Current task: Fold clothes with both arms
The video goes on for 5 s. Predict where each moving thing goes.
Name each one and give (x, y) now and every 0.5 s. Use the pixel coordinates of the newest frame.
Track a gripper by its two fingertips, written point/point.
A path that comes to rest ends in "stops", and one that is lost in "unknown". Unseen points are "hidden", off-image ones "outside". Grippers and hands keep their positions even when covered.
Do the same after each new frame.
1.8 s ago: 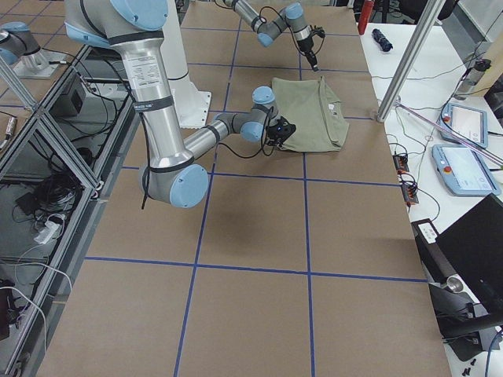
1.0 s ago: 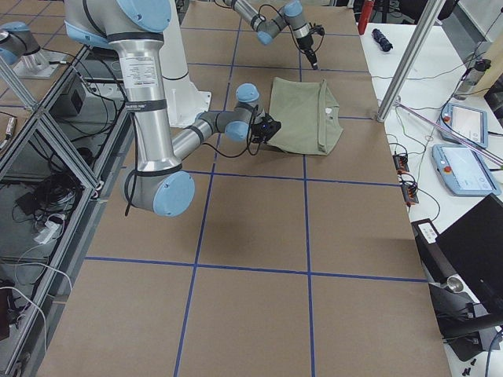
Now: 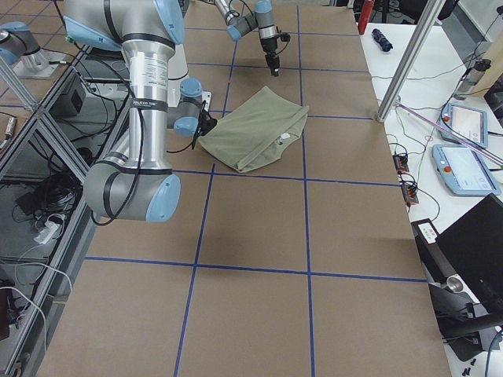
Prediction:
olive green shirt: (255, 130) (253, 131) (250, 132) (249, 131) (255, 127) (270, 122) (281, 119) (286, 118) (288, 118) stops
robot's left gripper: (271, 80)/(274, 81) (261, 89)/(263, 91) (260, 90)/(262, 92) (261, 91)/(261, 91) (280, 85)/(280, 85) (315, 83)/(315, 83) (331, 93)/(331, 93) (338, 93)/(338, 93) (340, 89)/(341, 90) (333, 79)/(336, 81) (323, 75)/(326, 77)
robot's right gripper: (194, 134)/(194, 135) (188, 133)/(187, 133) (186, 132)/(186, 132) (185, 130)/(184, 131) (194, 120)/(182, 129) (209, 115)/(194, 127) (231, 112)/(216, 125) (243, 115)/(229, 128) (257, 114)/(245, 127) (259, 113)/(251, 126) (250, 120)/(248, 132)

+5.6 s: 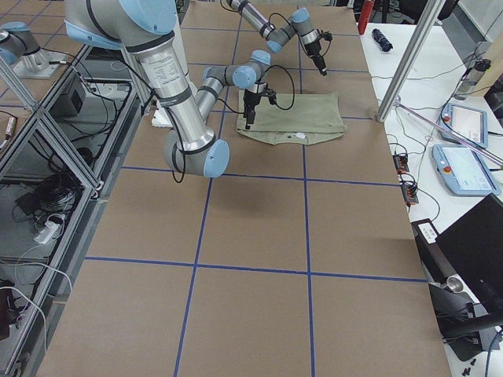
robot's left gripper: (322, 75)/(325, 76) (321, 75)/(323, 76) (320, 75)/(322, 76) (320, 75)/(322, 76) (320, 74)/(322, 76) (319, 73)/(321, 74) (314, 69)/(316, 71) (314, 69)/(316, 70) (314, 69)/(316, 70) stops
robot's right gripper: (244, 120)/(248, 130) (245, 122)/(249, 131) (243, 123)/(247, 133) (242, 130)/(247, 140) (234, 140)/(239, 150) (237, 133)/(243, 142) (260, 123)/(266, 133) (272, 126)/(277, 135) (280, 134)/(286, 144) (288, 142)/(294, 152) (287, 125)/(290, 135)

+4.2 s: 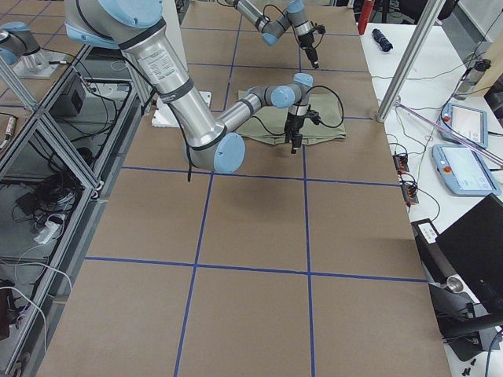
robot's left gripper: (315, 68)/(317, 69) (314, 67)/(316, 68) (311, 64)/(313, 65) (308, 64)/(310, 65) stops
robot's right gripper: (286, 143)/(292, 153) (289, 133)/(295, 143) (281, 121)/(282, 132) (267, 119)/(260, 131) (257, 118)/(246, 129) (253, 124)/(240, 133) (251, 126)/(240, 134) (250, 128)/(241, 135) (247, 131)/(243, 134) (244, 129)/(244, 130) (244, 128)/(243, 128)

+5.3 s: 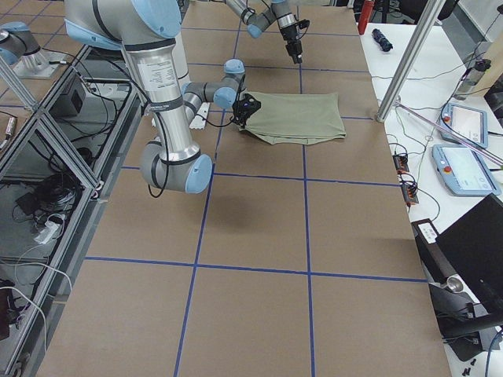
robot's left gripper: (298, 64)/(302, 64) (269, 80)/(274, 81) (248, 90)/(253, 92) (241, 90)/(245, 92) (238, 92)/(242, 94) (240, 93)/(240, 94) (238, 87)/(238, 87) (235, 73)/(235, 73) (262, 65)/(262, 65) (288, 71)/(288, 71) (302, 81)/(302, 81)
robot's right gripper: (244, 128)/(243, 128) (243, 127)/(242, 127) (243, 125)/(242, 126) (243, 124)/(242, 125) (243, 124)/(242, 125) (243, 124)/(242, 125) (240, 121)/(239, 121) (237, 109)/(236, 110) (262, 103)/(261, 103) (292, 107)/(291, 107) (310, 118)/(309, 119)

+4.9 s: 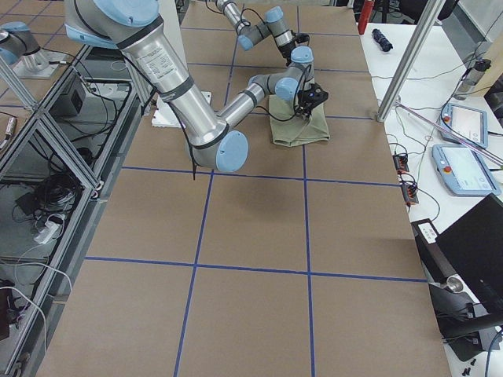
robot's left gripper: (300, 80)/(301, 80) (315, 85)/(315, 85) (322, 81)/(326, 82) (319, 71)/(321, 73) (317, 39)/(316, 41) (313, 8)/(311, 10) outside outside outside outside outside
robot's right gripper: (308, 116)/(307, 117) (321, 127)/(320, 128) (338, 137)/(332, 146) (344, 154)/(338, 170) (350, 184)/(348, 204) (324, 206)/(324, 230) (304, 209)/(304, 234) (302, 208)/(302, 234) (303, 211)/(302, 237) (302, 214)/(301, 239) (301, 221)/(299, 246)

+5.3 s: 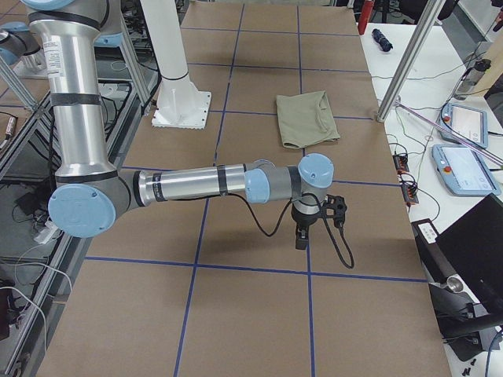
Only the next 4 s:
robot's left gripper: outside outside outside/(266, 3) outside/(267, 4) (271, 1)/(270, 6) outside/(272, 5) outside stops

